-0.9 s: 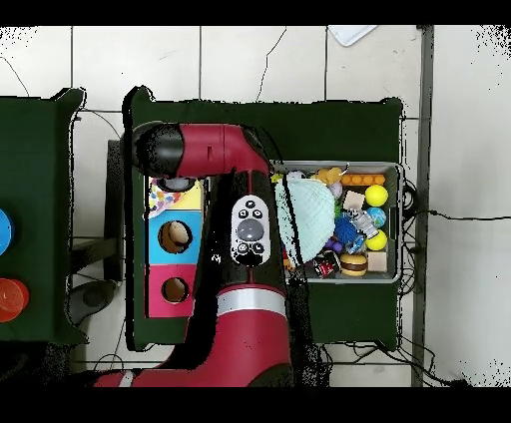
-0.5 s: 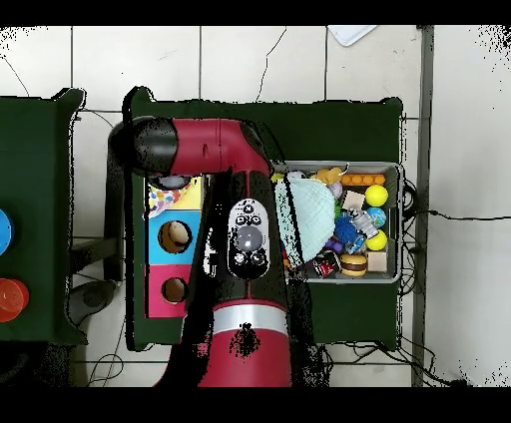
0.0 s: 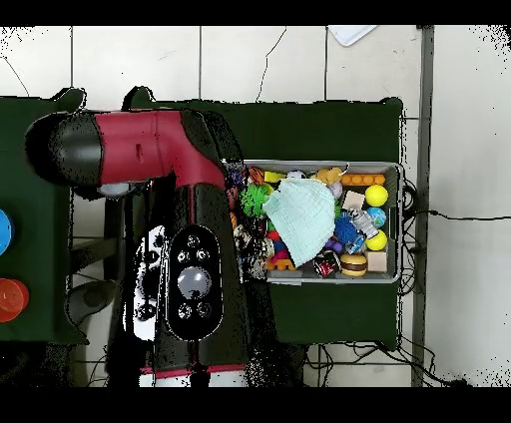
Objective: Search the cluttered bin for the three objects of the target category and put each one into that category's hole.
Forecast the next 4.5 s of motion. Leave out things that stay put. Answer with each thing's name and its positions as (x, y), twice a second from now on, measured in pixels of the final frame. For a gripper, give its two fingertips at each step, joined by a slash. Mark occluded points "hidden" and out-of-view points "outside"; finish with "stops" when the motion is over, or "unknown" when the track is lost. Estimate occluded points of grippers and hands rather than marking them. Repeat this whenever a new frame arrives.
robot gripper: (137, 184)/(149, 184) (102, 210)/(114, 210) (108, 223)/(119, 223) (123, 226)/(134, 226) (136, 225)/(147, 225) (142, 223)/(153, 223) (144, 221)/(155, 221) (154, 210)/(165, 210) (167, 198)/(178, 198) (173, 192)/(184, 192)

